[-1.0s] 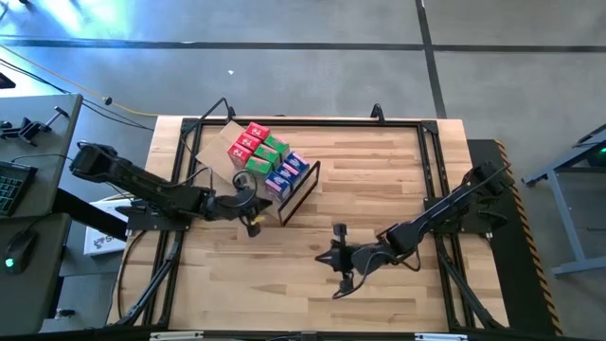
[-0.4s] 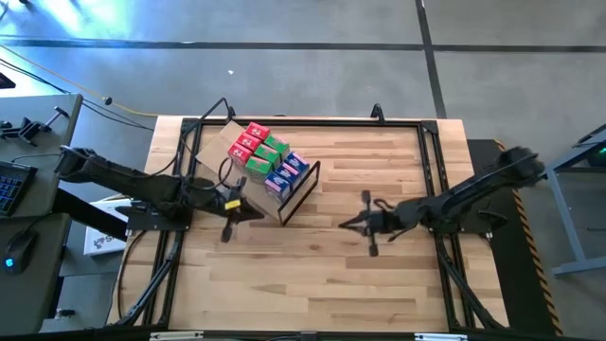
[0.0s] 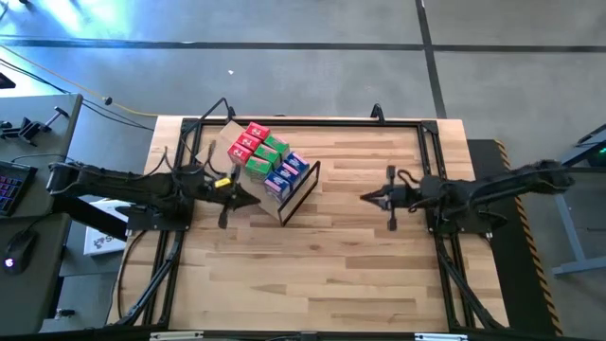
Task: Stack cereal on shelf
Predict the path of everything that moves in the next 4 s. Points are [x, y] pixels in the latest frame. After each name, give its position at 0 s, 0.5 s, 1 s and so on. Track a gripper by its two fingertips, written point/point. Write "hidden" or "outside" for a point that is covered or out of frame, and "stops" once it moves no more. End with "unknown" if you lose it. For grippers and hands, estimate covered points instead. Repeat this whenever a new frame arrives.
robot's left gripper: [261, 203]/[261, 203] [246, 187]/[246, 187] [239, 180]/[239, 180] [238, 171]/[238, 171] stops
robot's right gripper: [359, 200]/[359, 200] [378, 183]/[378, 183] [383, 176]/[383, 176] [384, 169]/[384, 169] stops

